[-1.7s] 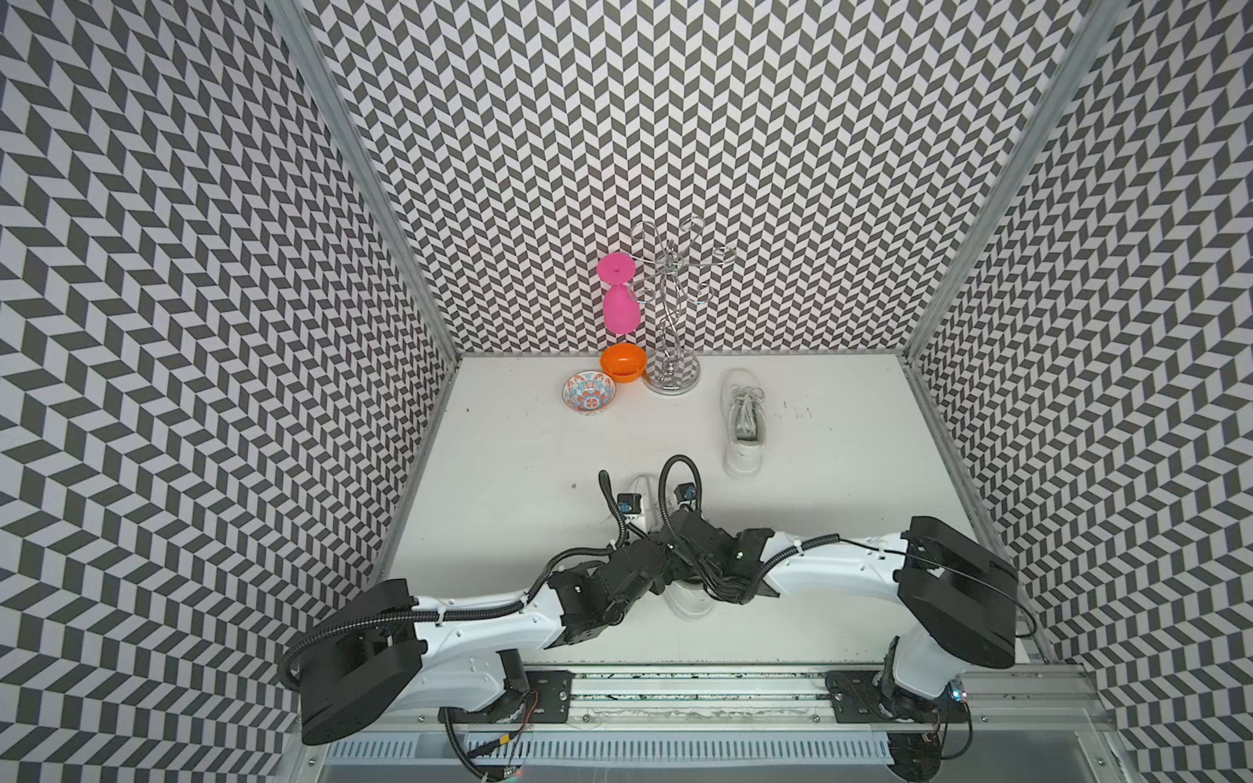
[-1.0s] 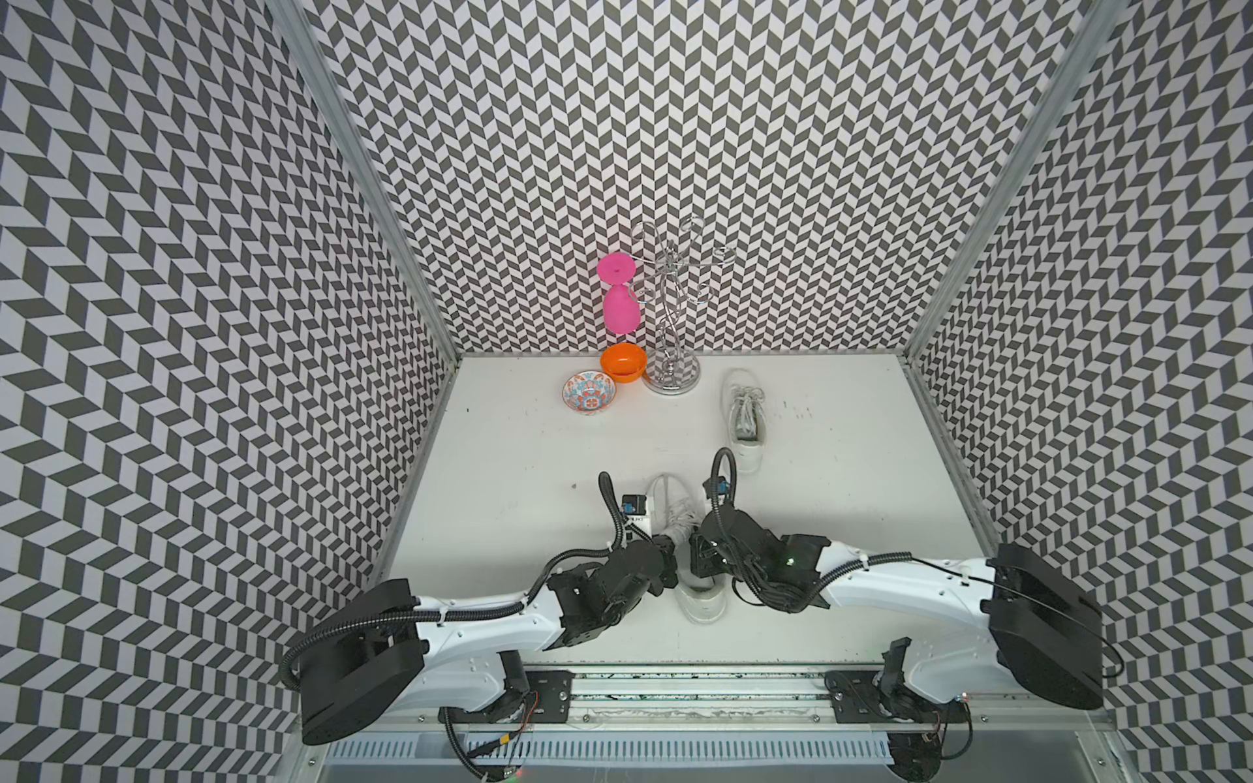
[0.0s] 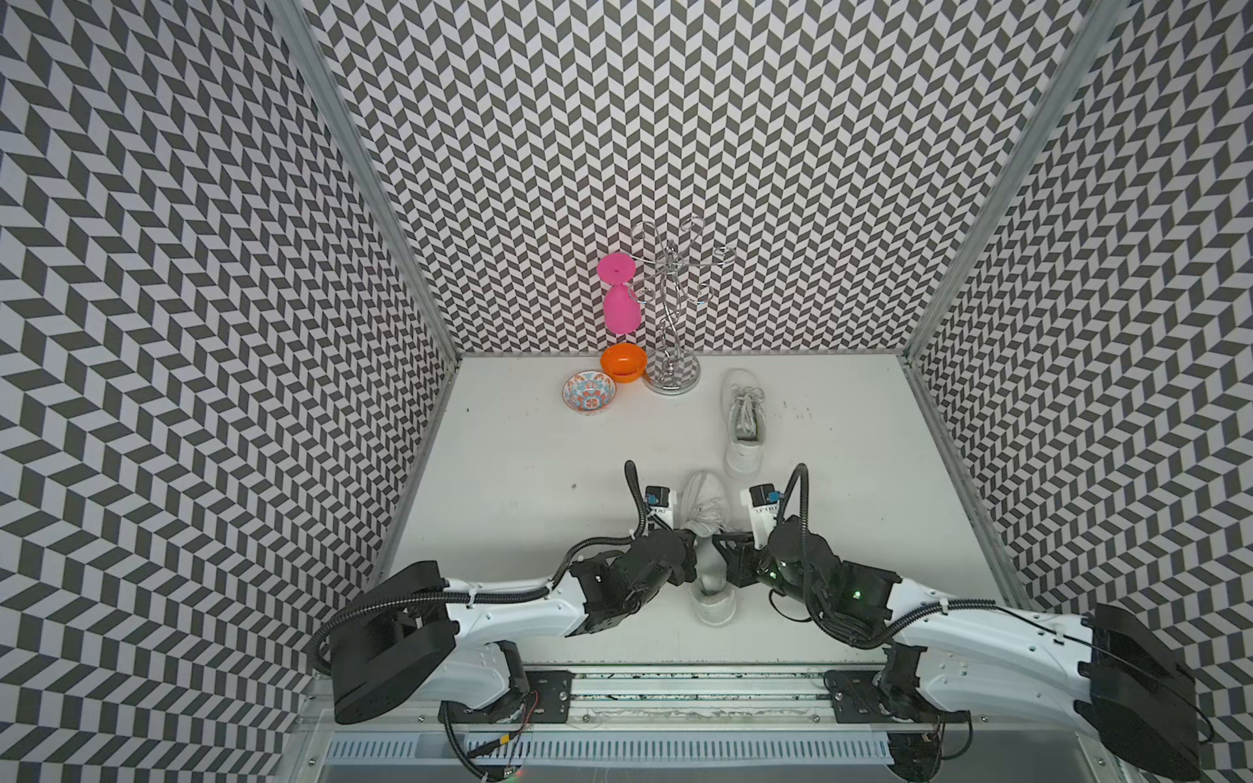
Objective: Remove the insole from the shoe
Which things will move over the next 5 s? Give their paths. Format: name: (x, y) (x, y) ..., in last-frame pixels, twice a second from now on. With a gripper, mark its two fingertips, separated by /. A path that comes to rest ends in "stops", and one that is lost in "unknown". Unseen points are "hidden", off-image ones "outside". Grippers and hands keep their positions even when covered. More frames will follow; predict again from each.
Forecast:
white sneaker: (709, 546) (707, 537) (710, 532) (715, 529) (717, 527) (717, 525) (692, 515) (640, 491) (596, 476) (578, 471) (576, 470)
white insole: (711, 550) (711, 542) (715, 537) (723, 533) (724, 529) (736, 513) (755, 493) (769, 491) (776, 495) (788, 492) (825, 495)
robot's left gripper: (688, 531)/(693, 531) (684, 518)/(689, 519) (684, 518)/(688, 518) (688, 515)/(693, 516) (694, 514)/(698, 516) (698, 511)/(703, 513) (686, 502)/(690, 503) (630, 474)/(634, 475) (576, 459)/(580, 460) (552, 454)/(572, 452) (542, 453)/(585, 442)
robot's right gripper: (713, 539)/(714, 539) (716, 531)/(717, 530) (724, 529)/(725, 529) (733, 531)/(734, 530) (730, 528)/(731, 527) (740, 524)/(741, 523) (770, 499)/(771, 499) (789, 503)/(791, 503) (795, 504)/(796, 504) (806, 498)/(807, 498) (846, 491)/(847, 492)

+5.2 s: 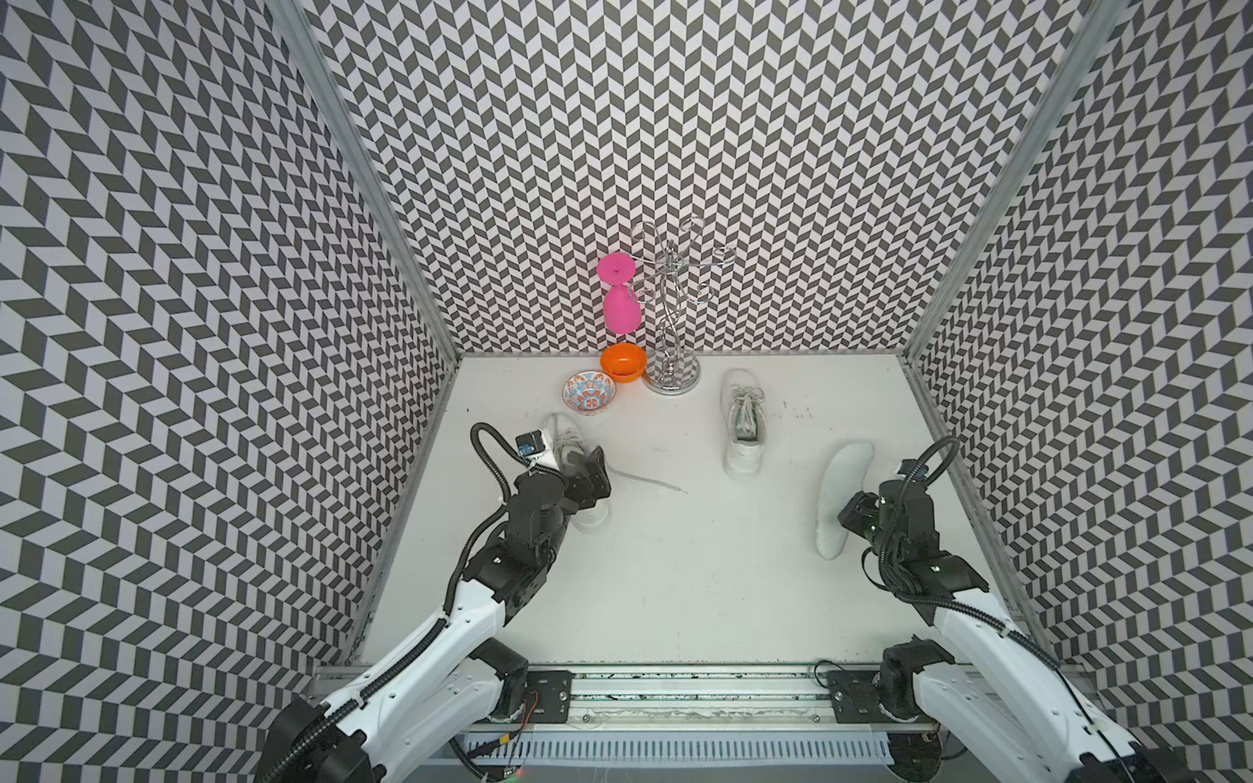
white sneaker: (744, 421) (744, 421) (744, 421) (744, 421) (744, 421) (744, 421) (744, 421) (745, 423) (739, 432) (707, 469) (691, 497)
white insole: (842, 497) (860, 515) stops
robot's left gripper: (552, 460)/(600, 450) (568, 473)/(614, 469) (563, 472)/(609, 467) (556, 480)/(600, 467) (649, 438)/(695, 438) (705, 425)/(745, 429) (711, 427)/(740, 429) (725, 420)/(744, 422) (723, 427)/(727, 428) (694, 471)/(697, 471) (669, 498)/(676, 499)
robot's right gripper: (856, 496)/(858, 497) (876, 520)/(877, 521) (874, 524)/(886, 537) (901, 474)/(935, 506) (826, 443)/(862, 459) (785, 433)/(818, 446) (764, 429)/(796, 441) (756, 431)/(783, 441) (758, 438)/(787, 448) (767, 456)/(797, 463) (745, 495)/(770, 492)

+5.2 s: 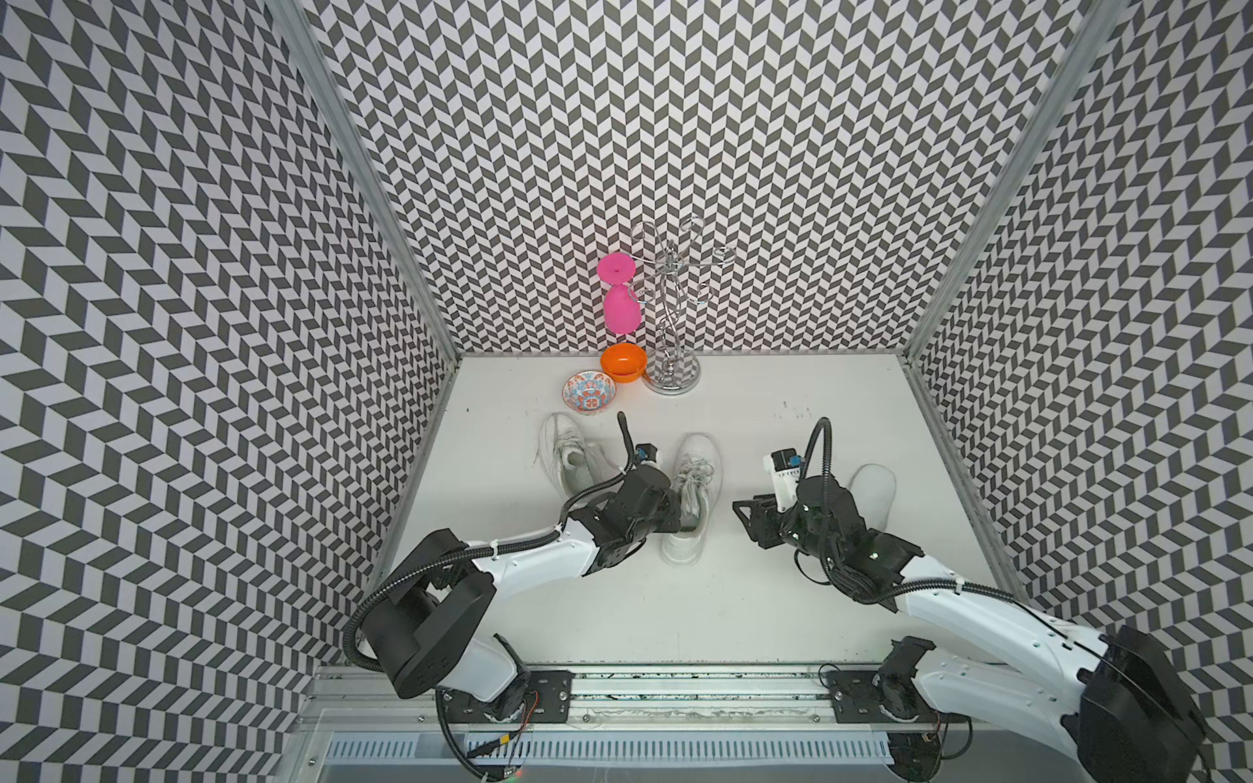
robot's right gripper: (733, 505)/(752, 500) (693, 498)/(707, 493) (692, 496)/(701, 493) (695, 492)/(701, 491) (693, 491)/(699, 490) (695, 489)/(698, 489) (701, 494)/(702, 494) (730, 499)/(731, 498) (781, 492)/(783, 493) (806, 479)/(808, 479) (771, 462)/(783, 464)

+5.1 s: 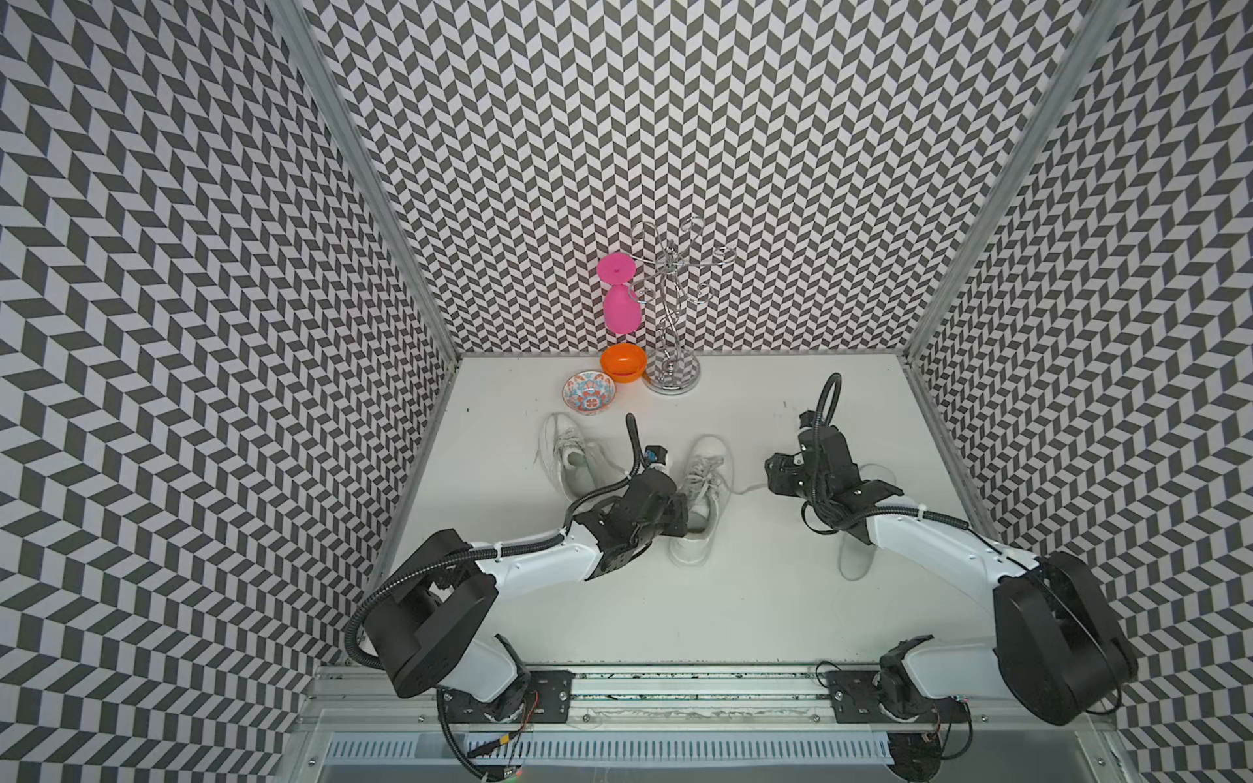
robot's right gripper: (766, 463)/(787, 466) (717, 472)/(741, 469) (695, 494)/(712, 492) (693, 490)/(708, 489) (694, 486)/(708, 486) (701, 483)/(702, 483) (721, 491)/(723, 491) (760, 483)/(762, 483) (811, 471)/(812, 471) (799, 472)/(812, 475) (731, 473)/(769, 467)

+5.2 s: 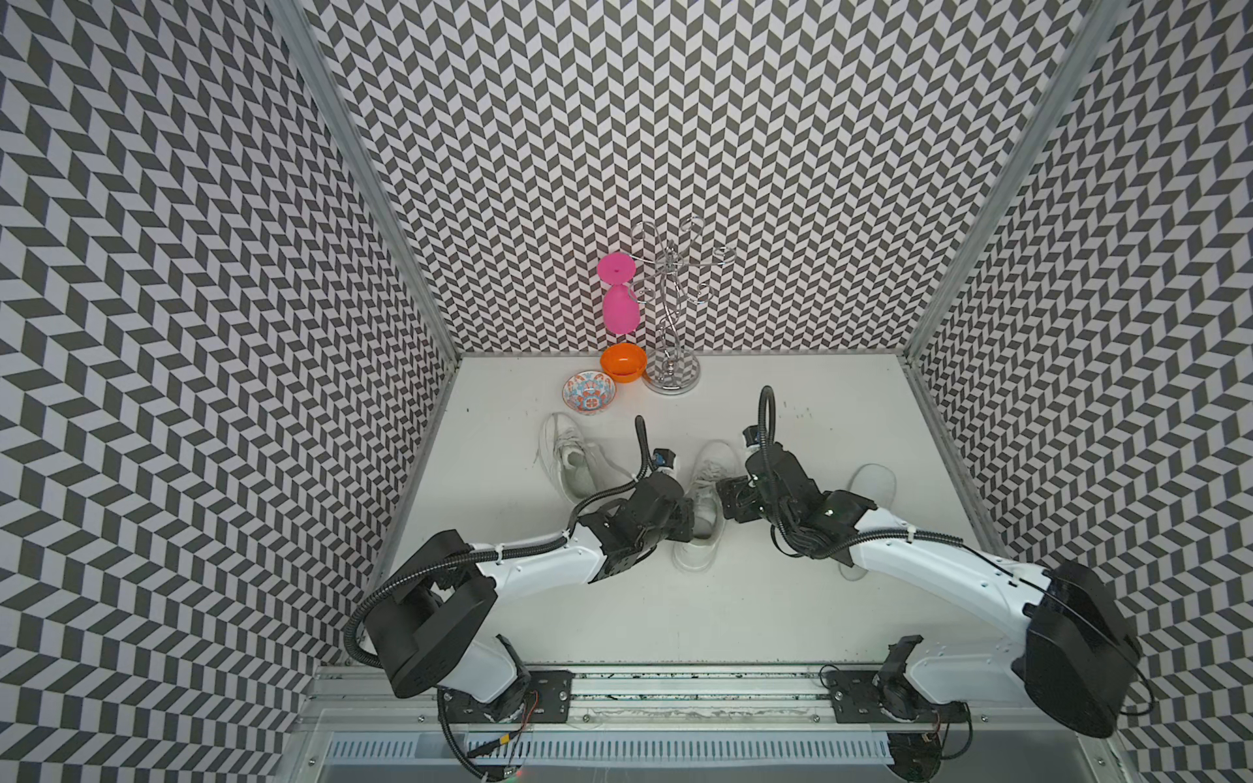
robot's right gripper: (717, 486)/(755, 477) (712, 487)/(750, 478) (727, 473)/(768, 468) (733, 446)/(779, 446) (766, 398)/(812, 406) (777, 393)/(822, 402) (723, 479)/(767, 474) (706, 528)/(754, 517) (707, 524)/(755, 515) (723, 494)/(768, 489) (708, 508)/(755, 496)

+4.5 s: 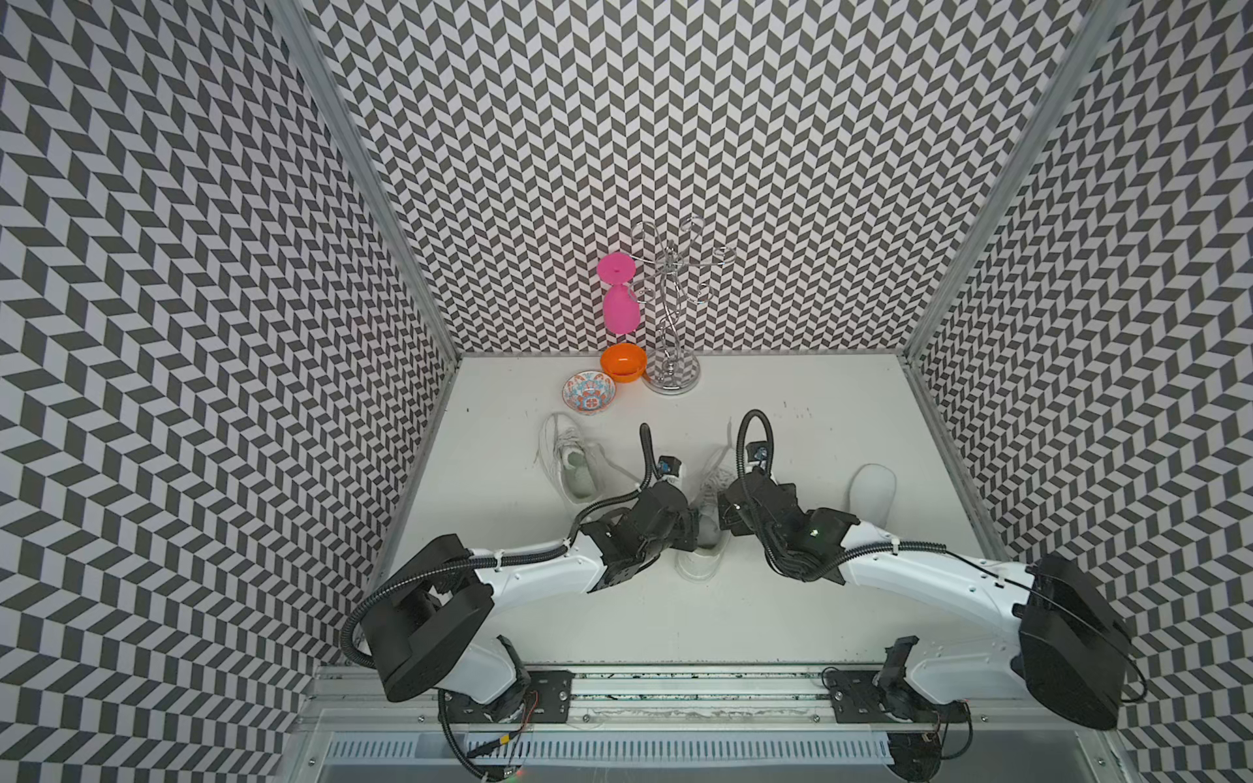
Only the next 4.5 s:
robot's left gripper: (694, 512)/(697, 513) (695, 512)/(698, 513) (694, 512)/(697, 513) (696, 513)/(699, 514) (699, 511)/(702, 512) (700, 498)/(720, 501) (689, 505)/(714, 511) (701, 512)/(705, 513) stops
robot's right gripper: (723, 494)/(768, 489) (708, 508)/(755, 496) (706, 530)/(753, 517) (720, 507)/(759, 501) (725, 495)/(749, 491) (726, 511)/(738, 508) (728, 509)/(741, 507) (730, 507)/(743, 505) (727, 512)/(747, 509) (717, 527)/(741, 521)

